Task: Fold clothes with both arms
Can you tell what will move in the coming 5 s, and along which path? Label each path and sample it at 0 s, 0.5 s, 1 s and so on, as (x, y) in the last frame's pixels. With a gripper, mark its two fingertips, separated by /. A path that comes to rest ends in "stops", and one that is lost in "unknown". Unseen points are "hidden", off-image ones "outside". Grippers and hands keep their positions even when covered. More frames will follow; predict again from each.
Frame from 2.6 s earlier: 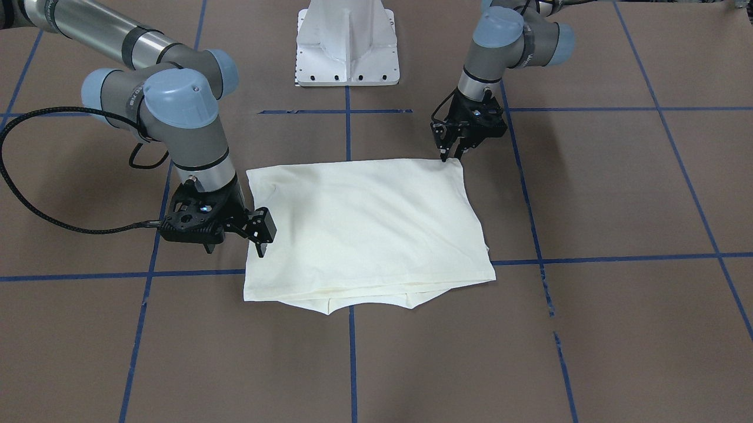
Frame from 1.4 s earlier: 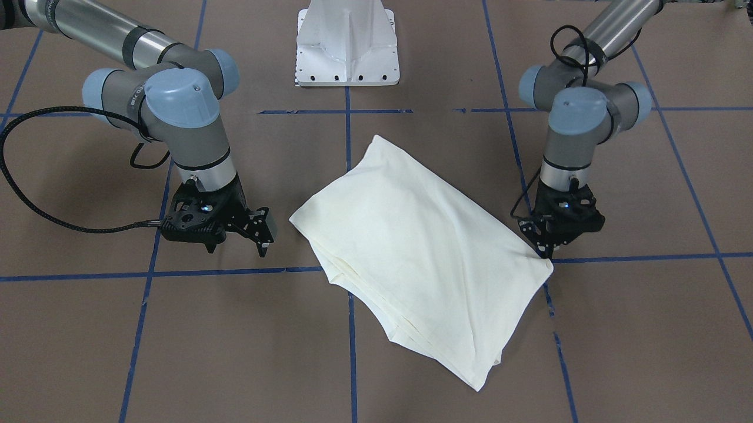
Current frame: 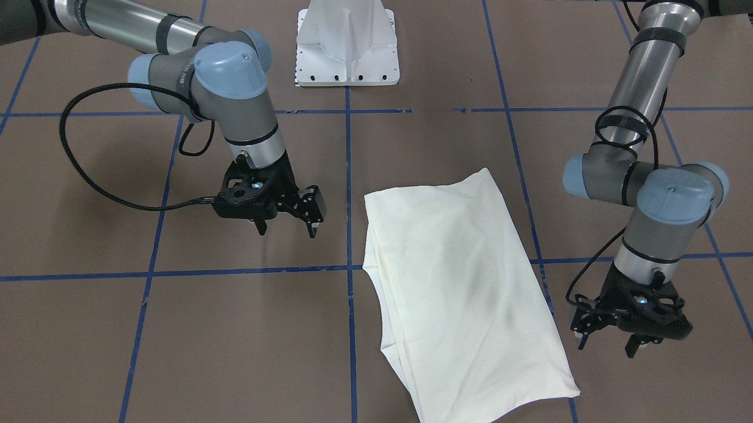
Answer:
white T-shirt: (461, 302) (461, 302) (461, 302) (461, 302) (461, 302) (458, 301) (415, 283) (374, 267) (349, 251) (323, 236) (322, 236)
robot's left gripper: (622, 355)/(580, 347) (633, 329)/(581, 315) (634, 321)/(583, 308) (635, 320)/(585, 307) (636, 319)/(586, 306) (636, 319)/(586, 306) (636, 318)/(585, 305) (634, 310)/(584, 296) (630, 306)/(580, 293) (585, 275)/(540, 263) (491, 192)/(456, 182)
robot's right gripper: (313, 236)/(267, 234) (382, 258)/(339, 252) (395, 267)/(359, 261) (392, 264)/(361, 259) (389, 264)/(362, 260) (377, 263)/(374, 262) (362, 257)/(360, 257) (287, 215)/(286, 215) (254, 182)/(252, 182) (267, 165)/(246, 167) (258, 139)/(222, 148)

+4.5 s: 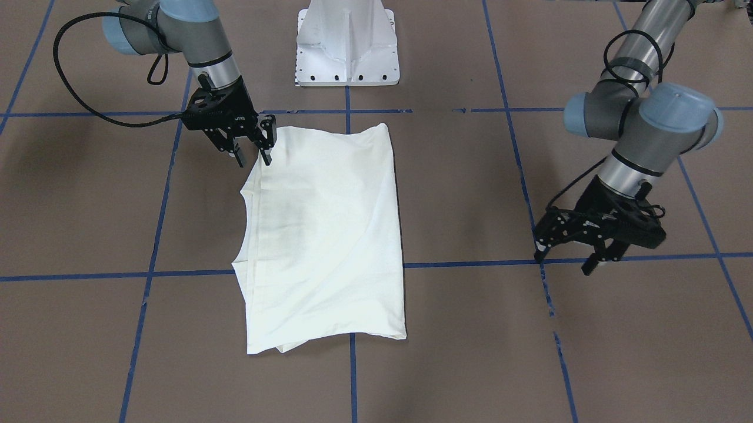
robot's left gripper: (583, 273)/(538, 262) (489, 191)/(455, 181) (424, 145)/(403, 144) (398, 132)/(383, 133) (392, 126)/(376, 127) (388, 128)/(373, 129) (382, 129)/(378, 130) stops
robot's right gripper: (268, 165)/(246, 166) (258, 139)/(222, 148) (236, 131)/(202, 139) (235, 131)/(201, 139) (235, 132)/(201, 140) (234, 132)/(201, 140) (235, 132)/(201, 140) (242, 142)/(210, 143) (279, 141)/(247, 133) (300, 132)/(272, 120) (295, 141)/(271, 128)

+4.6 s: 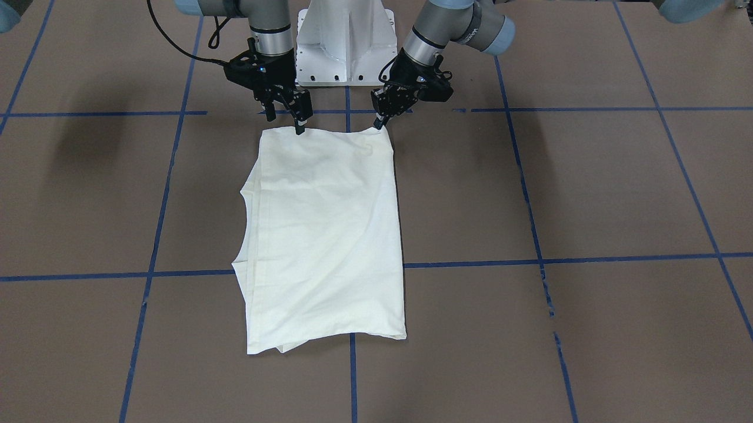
white T-shirt: (322, 236) (322, 236) (322, 236) (322, 236) (322, 236) (322, 235) (327, 223) (336, 201) (345, 178) (348, 186) (349, 200)
robot's left gripper: (378, 128)/(377, 128) (377, 127)/(377, 127) (377, 126)/(376, 126) (377, 127)/(377, 127) (377, 127)/(377, 127) (377, 126)/(376, 126) (377, 93)/(377, 93) (391, 46)/(390, 46) (395, 64)/(394, 63) (406, 117)/(405, 117) (417, 170)/(416, 170)
robot's right gripper: (299, 134)/(273, 122) (295, 143)/(271, 130) (294, 144)/(272, 132) (299, 144)/(277, 133) (296, 144)/(283, 137) (292, 139)/(291, 139) (297, 124)/(296, 123) (294, 77)/(293, 76) (296, 94)/(295, 93) (299, 153)/(298, 153) (305, 202)/(304, 201)

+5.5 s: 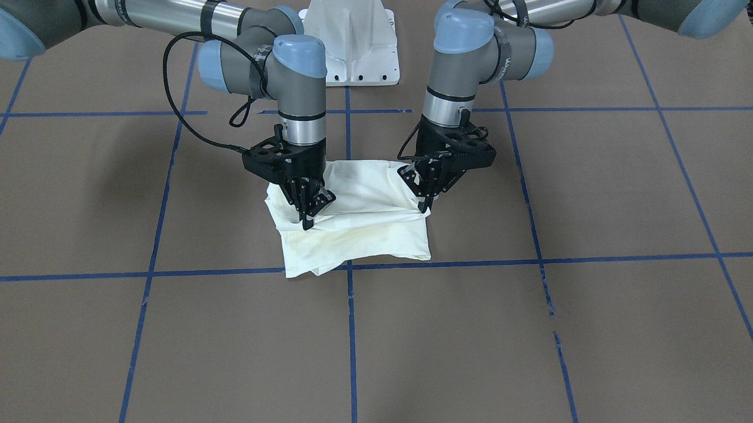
robot's left gripper: (424, 210)/(423, 210) (426, 221)/(425, 221) (427, 222)/(422, 222) (443, 208)/(408, 207) (455, 201)/(411, 198) (456, 199)/(412, 195) (456, 197)/(412, 193) (442, 190)/(403, 185) (416, 183)/(402, 181) (412, 183)/(403, 182) (417, 184)/(416, 184)
robot's right gripper: (307, 229)/(306, 228) (307, 235)/(306, 234) (308, 237)/(303, 235) (337, 226)/(306, 218) (348, 217)/(309, 211) (323, 251)/(282, 243) (276, 298)/(234, 285) stops

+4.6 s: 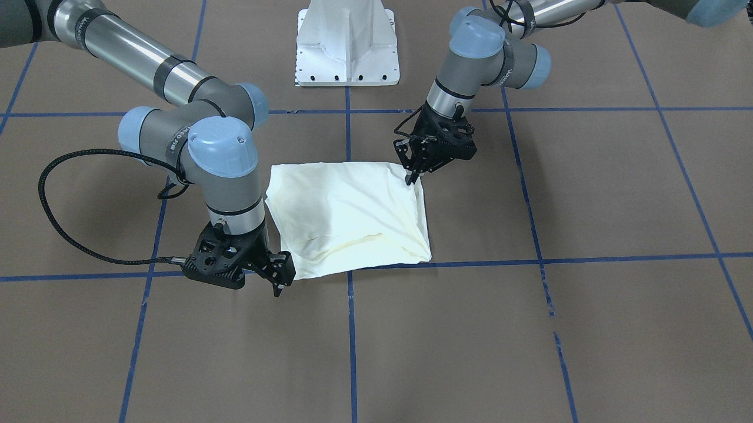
white T-shirt: (351, 216) (360, 214) (368, 211) stops
robot's left gripper: (412, 184)/(405, 183) (423, 185)/(423, 185) (433, 183)/(433, 183) (438, 180)/(419, 177) (439, 177)/(413, 173) (425, 172)/(416, 170) (423, 171)/(422, 171) (423, 170)/(420, 169) (423, 160)/(393, 154) (422, 167)/(387, 161) (424, 172)/(389, 167)

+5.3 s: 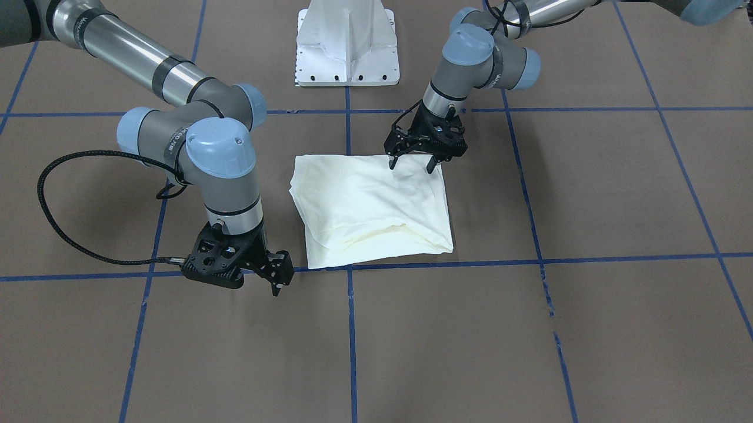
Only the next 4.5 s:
robot's left gripper: (427, 172)/(392, 167) (432, 162)/(394, 155) (487, 150)/(441, 142) (632, 148)/(576, 137) outside outside outside outside outside outside/(752, 105)
robot's right gripper: (275, 293)/(230, 283) (283, 290)/(237, 281) (247, 262)/(196, 260) (81, 217)/(15, 224) outside outside outside stops

